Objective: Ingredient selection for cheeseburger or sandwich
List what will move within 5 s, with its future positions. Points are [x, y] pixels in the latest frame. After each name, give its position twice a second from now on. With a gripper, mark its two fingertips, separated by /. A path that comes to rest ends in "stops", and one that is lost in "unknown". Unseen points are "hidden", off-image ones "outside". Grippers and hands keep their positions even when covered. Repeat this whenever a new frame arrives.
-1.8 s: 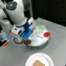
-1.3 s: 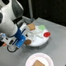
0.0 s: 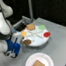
brown burger patty: [27, 42] [27, 42] [27, 42] [27, 42] [27, 42] [27, 42] [27, 42] [27, 42] [27, 42] [27, 41] [26, 41]
gripper: [20, 46]/[24, 39] [20, 47]/[23, 39] [22, 47]/[24, 39] [24, 47]/[26, 39] [24, 46]/[26, 39] [25, 46]/[27, 38] [26, 45]/[27, 38] [26, 43]/[27, 40] [26, 42]/[27, 42] [26, 42]/[26, 42] [24, 42]/[24, 42]

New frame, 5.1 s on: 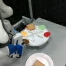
brown burger patty: [26, 41] [27, 42] [30, 45] [31, 50] [32, 55] [34, 59] [36, 62] [37, 63] [37, 64] stops
gripper: [24, 42]/[24, 42] [25, 43]/[25, 43] [28, 45]/[28, 45] [30, 51]/[30, 51] [30, 57]/[30, 56] [33, 59]/[33, 58] [36, 61]/[36, 60] [37, 64]/[37, 63] [37, 64]/[37, 64] [36, 65]/[36, 65] [36, 65]/[36, 65]

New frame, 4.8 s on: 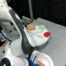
brown burger patty: [37, 64] [37, 64] [38, 64] [38, 64] [38, 64] [38, 63] stops
gripper: [36, 65]/[36, 65] [37, 65]/[37, 65] outside/[38, 65] outside/[38, 65] outside/[38, 65] outside/[40, 61] outside/[40, 60] [34, 65]/[39, 55] [32, 61]/[37, 51] [33, 51]/[39, 42] [33, 40]/[39, 33]

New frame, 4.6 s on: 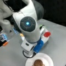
gripper: [33, 49]/[39, 40] [32, 38]/[39, 31] [30, 33]/[37, 28] [31, 33]/[37, 28] [33, 33]/[38, 27] [32, 34]/[37, 29] [30, 35]/[36, 30] [31, 36]/[36, 31] [32, 36]/[37, 31] [33, 37]/[38, 32] [33, 37]/[37, 32]

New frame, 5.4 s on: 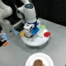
yellow cheese slice: [24, 34] [23, 34] [23, 34] [23, 36] [23, 37] [24, 38] [24, 39] [25, 40] [25, 40] [26, 41] [26, 41]
bread slice: hidden hidden hidden hidden [27, 29] [26, 29] [25, 30] [24, 31] [24, 32] [24, 32] [24, 33]
green lettuce leaf: [42, 28] [42, 27] [41, 27] [40, 27] [39, 26] [38, 26] hidden hidden hidden hidden hidden
red tomato slice: [47, 34] [47, 34] [47, 34] [47, 33] [46, 32] [46, 31] [45, 30] [44, 29] [44, 28] [43, 28] [43, 28]
gripper: [32, 37]/[37, 32] [32, 37]/[36, 32] [33, 37]/[36, 32] [33, 37]/[36, 31] [34, 37]/[35, 32] [34, 37]/[35, 32] [34, 37]/[34, 32] [35, 37]/[33, 32] [35, 37]/[33, 32] [36, 37]/[34, 32] [37, 37]/[34, 33]

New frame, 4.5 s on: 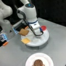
gripper: [37, 37]/[34, 32] [37, 37]/[34, 33] [37, 37]/[34, 33] [37, 37]/[34, 33] [37, 37]/[34, 32] [37, 36]/[34, 31] [38, 34]/[35, 29] [36, 33]/[36, 28] [33, 33]/[36, 28] [31, 34]/[36, 28] [28, 36]/[34, 30]

